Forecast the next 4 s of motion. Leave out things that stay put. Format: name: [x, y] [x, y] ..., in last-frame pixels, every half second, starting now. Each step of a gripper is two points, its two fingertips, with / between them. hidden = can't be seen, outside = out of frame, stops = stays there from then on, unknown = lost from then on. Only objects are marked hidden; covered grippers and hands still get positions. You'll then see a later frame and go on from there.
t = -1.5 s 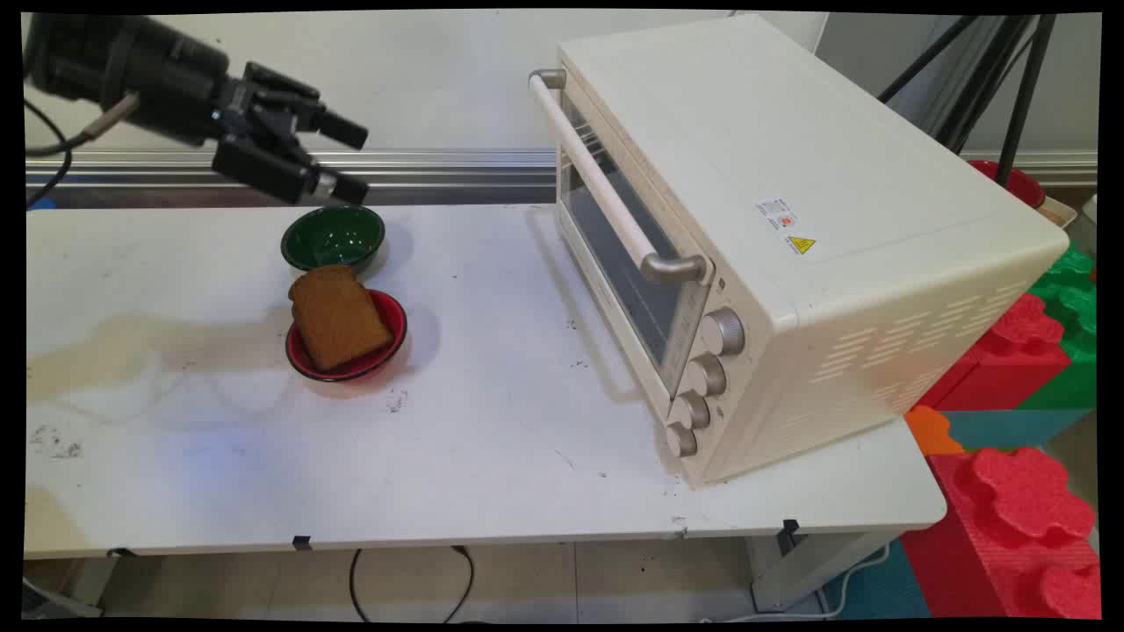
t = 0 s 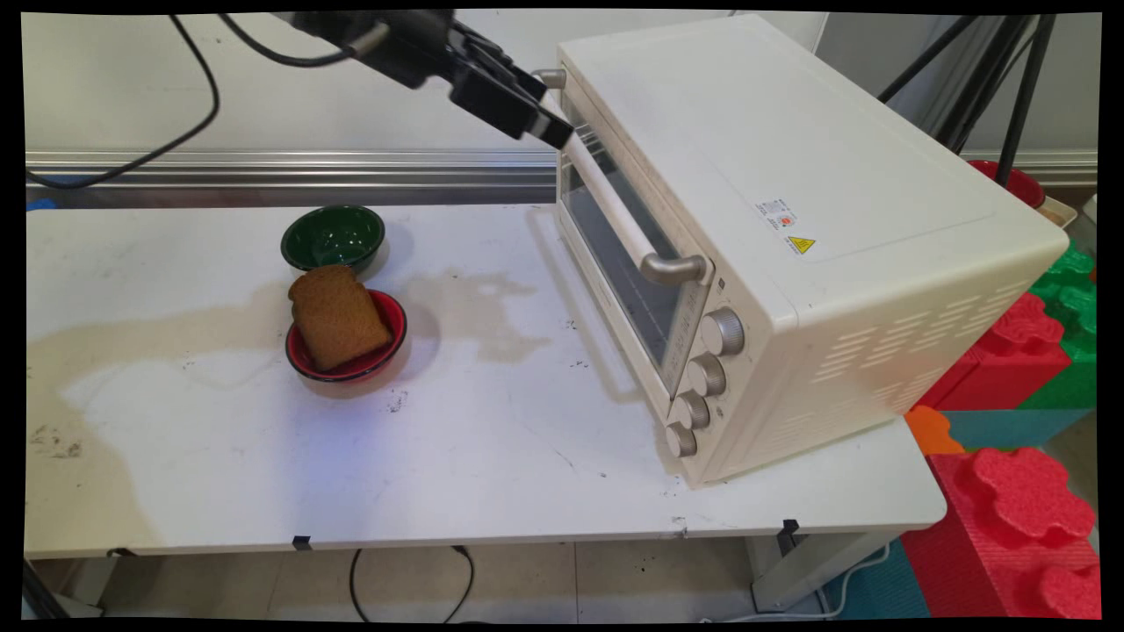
oven door with glass and handle: [620, 235] [620, 235] [618, 236] [616, 237] [604, 243] [576, 258] [548, 273] [533, 290] [527, 300]
black robot gripper: [565, 109]/[569, 139] [598, 132]/[576, 139] [608, 148]/[581, 150] [613, 162]/[584, 165] [597, 183]/[568, 187] [550, 216]/[520, 220] [503, 249]/[473, 253] [473, 284]/[446, 286] [458, 305]/[434, 305]

